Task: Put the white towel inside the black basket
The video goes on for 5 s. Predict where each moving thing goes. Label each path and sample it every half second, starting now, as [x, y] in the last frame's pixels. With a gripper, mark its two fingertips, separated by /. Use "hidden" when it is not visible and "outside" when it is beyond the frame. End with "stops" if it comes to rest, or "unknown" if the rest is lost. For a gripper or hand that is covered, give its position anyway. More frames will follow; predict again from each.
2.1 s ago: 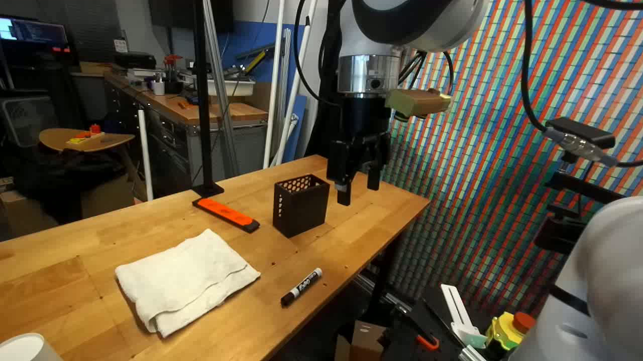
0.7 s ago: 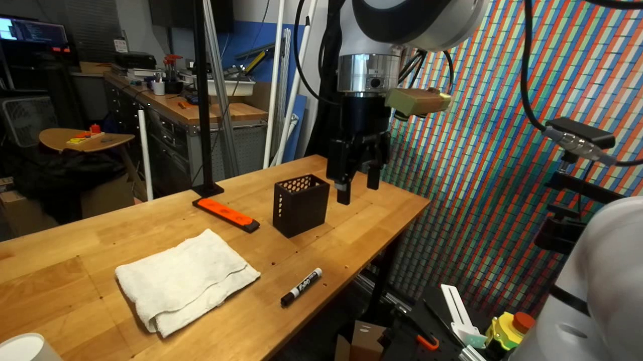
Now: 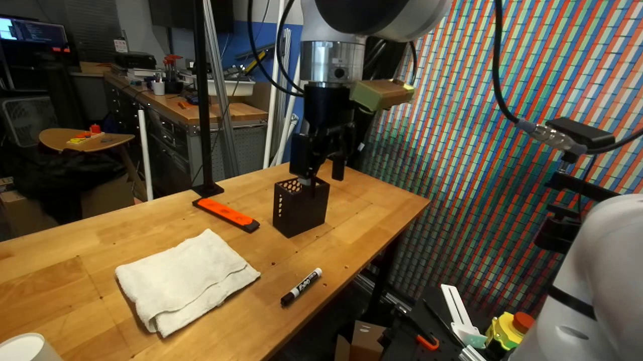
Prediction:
white towel: [185, 280] [185, 280] [185, 280] [185, 280] [185, 280] [185, 280] [185, 284] [185, 289] [208, 256] [232, 221] [262, 184]
gripper: [338, 179]/[312, 196] [278, 155]/[249, 171] [213, 156]/[182, 176] [192, 179]/[167, 204] [200, 215]/[180, 240] [200, 241]/[179, 266] [203, 254]/[180, 277] [194, 264]/[184, 274] [192, 257]/[189, 260] [215, 214]/[211, 216] [261, 155]/[258, 156]

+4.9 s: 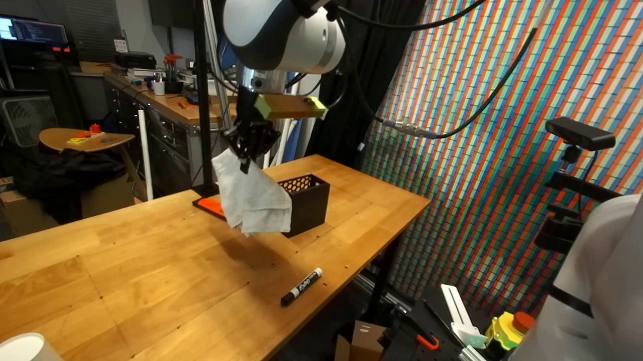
white towel: [250, 196] [289, 160] [301, 166] [298, 183] [305, 185] [314, 188] [316, 192] [323, 195] [327, 195] [333, 196] [331, 199]
black basket: [300, 205] [300, 205] [300, 205] [300, 205] [304, 206] [312, 211] [314, 214] [320, 216] [323, 216] [328, 217] [328, 219]
gripper: [249, 171]/[245, 172] [294, 134]/[291, 135] [300, 143]/[297, 144] [288, 171]/[285, 172] [299, 170]/[297, 172] [308, 176]/[305, 177] [308, 176]/[305, 177] [317, 179]/[314, 181] [321, 176]/[318, 178] [331, 181]/[328, 182] [323, 188]/[321, 190]

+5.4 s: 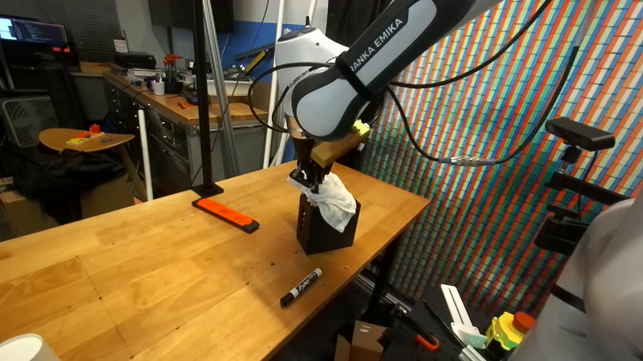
white towel: [330, 201] [337, 210] [333, 212] [310, 209] [299, 204] [291, 202] [285, 200] [282, 197] [278, 195] [276, 191] [275, 191]
black basket: [328, 221] [334, 224] [331, 228] [304, 230] [295, 222] [288, 220] [283, 219] [281, 216] stops
gripper: [319, 190]/[316, 192] [329, 207]/[327, 210] [324, 216]/[321, 218] [297, 213]/[293, 214] [287, 207]/[284, 208] [280, 204]/[277, 206] [278, 202]/[272, 206] [281, 200]/[269, 207] [289, 179]/[261, 195] [286, 154]/[257, 168] [274, 154]/[263, 159]

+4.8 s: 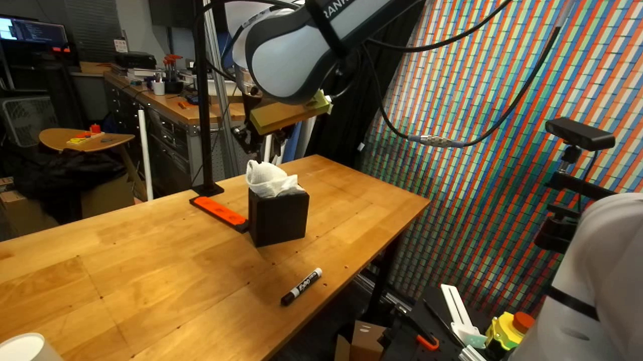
white towel: [274, 190] [275, 193] [275, 195] hidden hidden hidden [260, 208] [254, 210] stops
black basket: [278, 214] [278, 214] [276, 212] [271, 210] [272, 211] [271, 210] [262, 215] [255, 216] stops
gripper: [277, 152]/[258, 160] [271, 168]/[270, 168] [271, 185]/[271, 185] [275, 208]/[275, 208] [279, 219]/[279, 219] [279, 216]/[278, 216] [270, 217]/[270, 217] [265, 211]/[265, 211] [264, 189]/[264, 189] [260, 180]/[260, 180] [258, 185]/[257, 186]

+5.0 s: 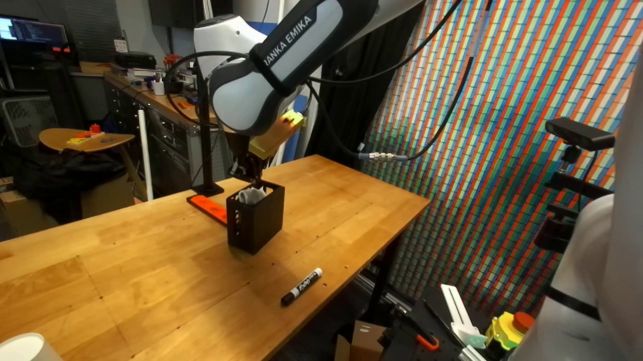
gripper: [258, 185]/[257, 186] [254, 188]/[254, 189] [252, 189]/[252, 190] [251, 190]/[251, 191] [252, 197]/[252, 197] [256, 210]/[256, 210] [255, 211]/[255, 211] [256, 207]/[256, 207] [265, 186]/[264, 186] [275, 170]/[274, 170] [279, 170]/[278, 170]

